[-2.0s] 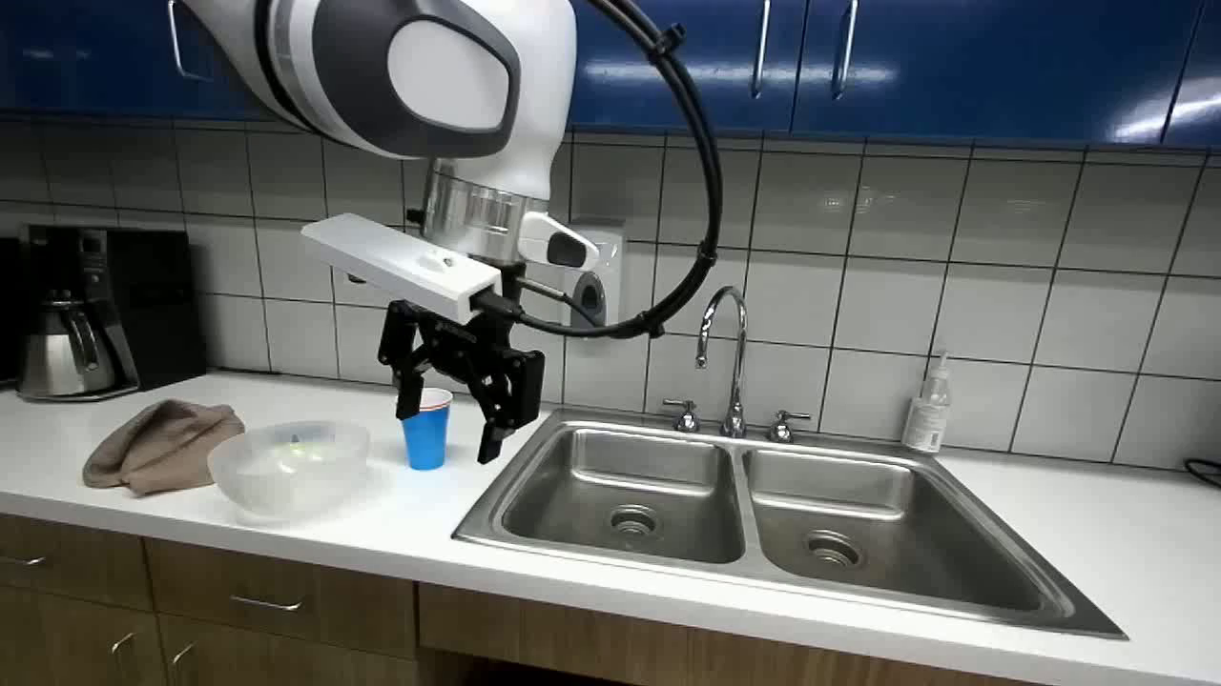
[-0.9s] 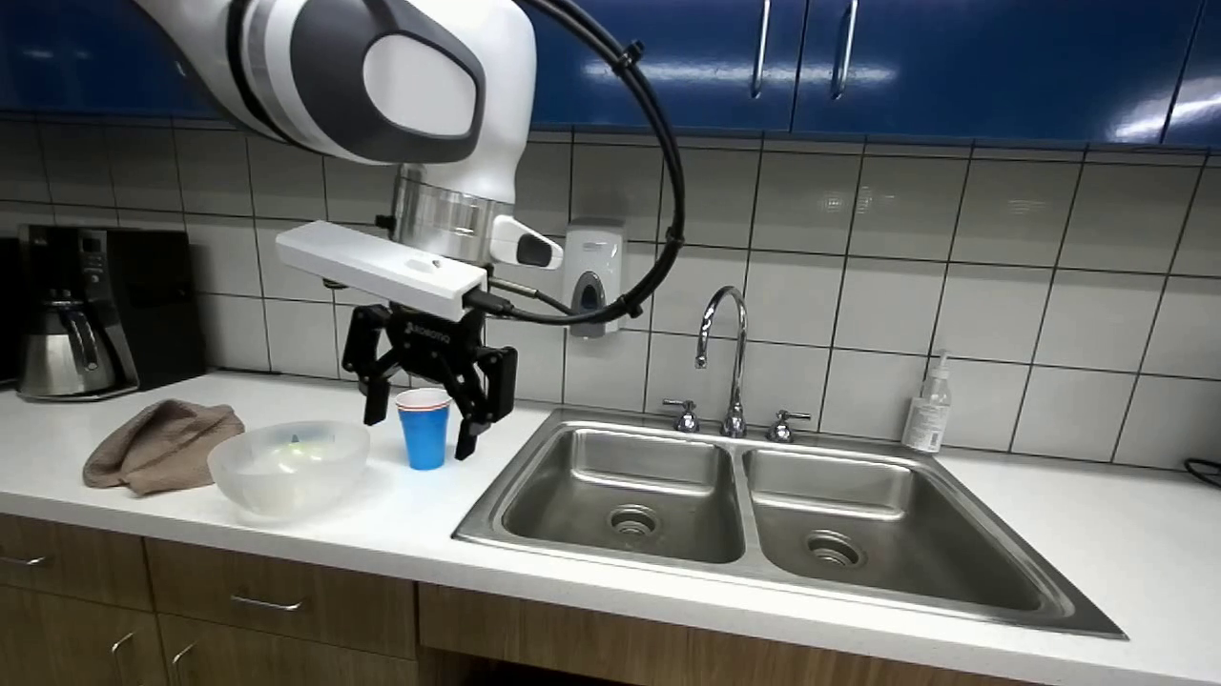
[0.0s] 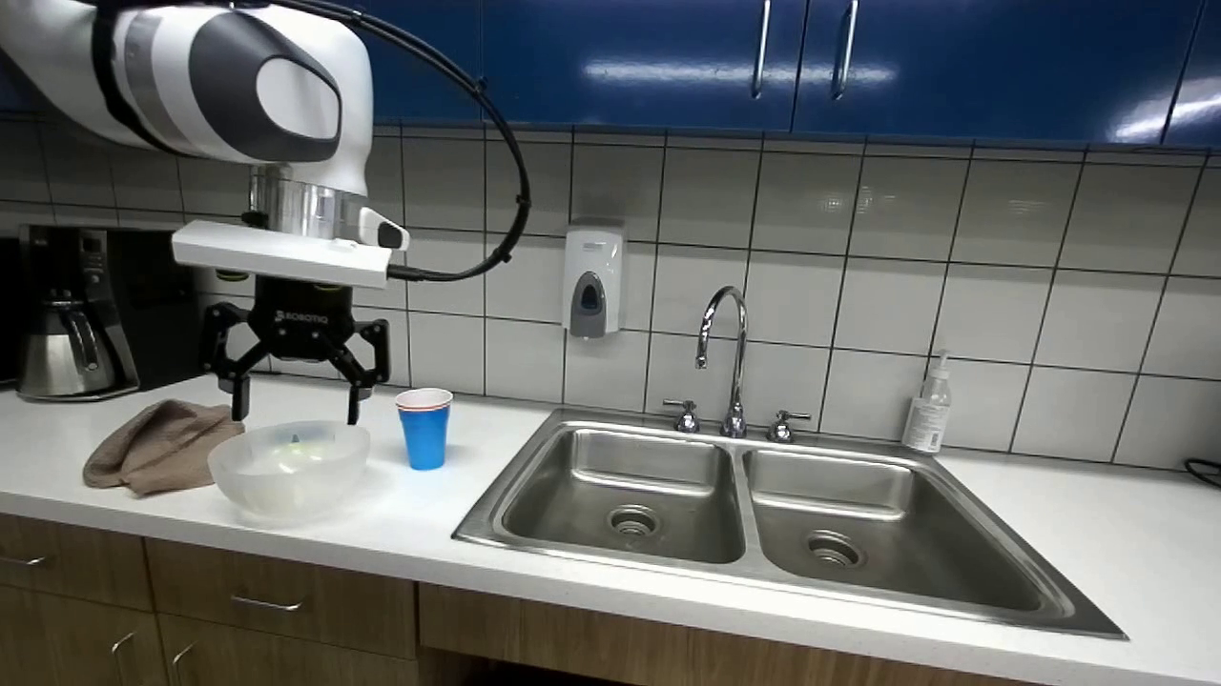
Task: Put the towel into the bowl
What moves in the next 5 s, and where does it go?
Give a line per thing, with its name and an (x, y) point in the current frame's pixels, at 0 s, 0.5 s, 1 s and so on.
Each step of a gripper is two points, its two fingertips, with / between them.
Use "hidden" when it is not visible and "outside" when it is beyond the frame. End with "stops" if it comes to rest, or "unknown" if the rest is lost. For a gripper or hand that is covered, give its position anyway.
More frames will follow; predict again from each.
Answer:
gripper: (349, 421)/(245, 419) (286, 401)/(177, 408) (246, 376)/(141, 391) (225, 365)/(131, 385) (204, 355)/(119, 379) (181, 354)/(103, 381) (164, 356)/(94, 385) (163, 368)/(98, 397) (166, 378)/(104, 404) (195, 379)/(141, 404) (204, 388)/(151, 413)

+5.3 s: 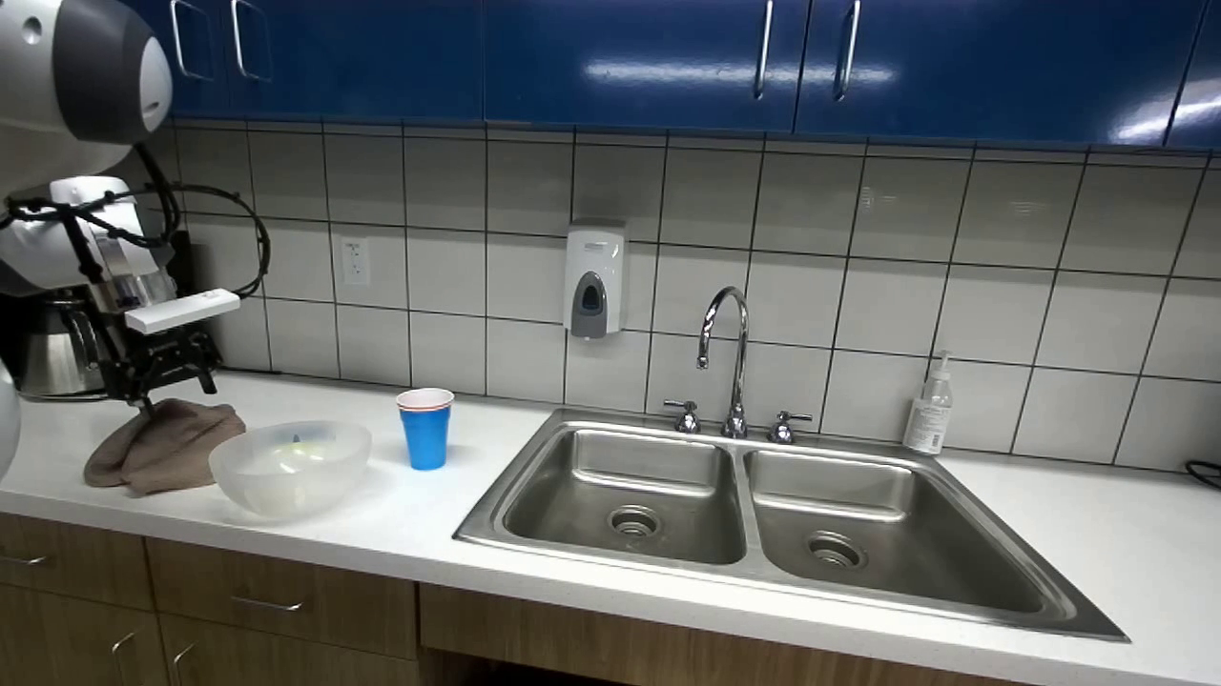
brown towel: (164, 446) (164, 446) (166, 447) (166, 446) (175, 436) (184, 415) (194, 391) (204, 367) (224, 370) (246, 375) (266, 382)
gripper: (208, 393)/(156, 417) (213, 402)/(172, 421) (202, 414)/(191, 419) (199, 413)/(198, 414) (202, 396)/(200, 397) (210, 354)/(209, 355) (208, 325)/(207, 326) (211, 307)/(209, 308) (249, 285)/(247, 285) (264, 275)/(262, 275) (276, 317)/(275, 318)

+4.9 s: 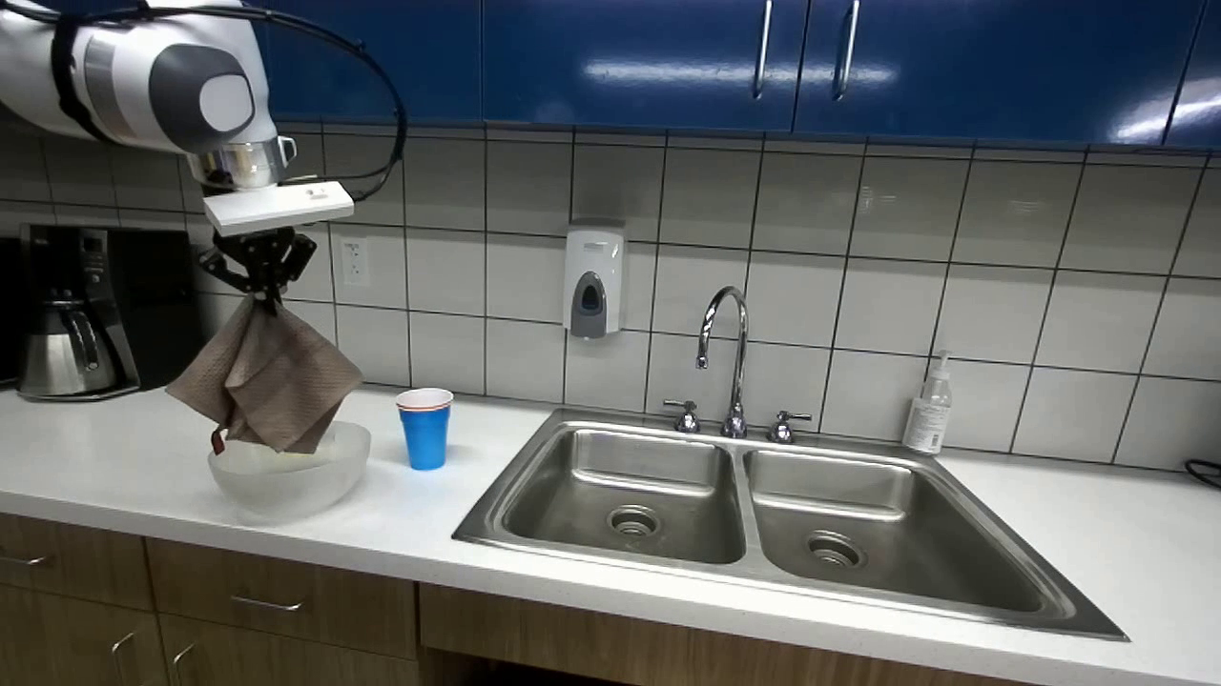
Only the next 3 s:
brown towel: (265, 379) (268, 404) (271, 428) (288, 442) stops
gripper: (276, 310)/(274, 311) (279, 352)/(277, 353) (282, 377)/(275, 379) (301, 378)/(253, 393) (311, 372)/(238, 392) (308, 378)/(225, 391) (301, 374)/(206, 379)

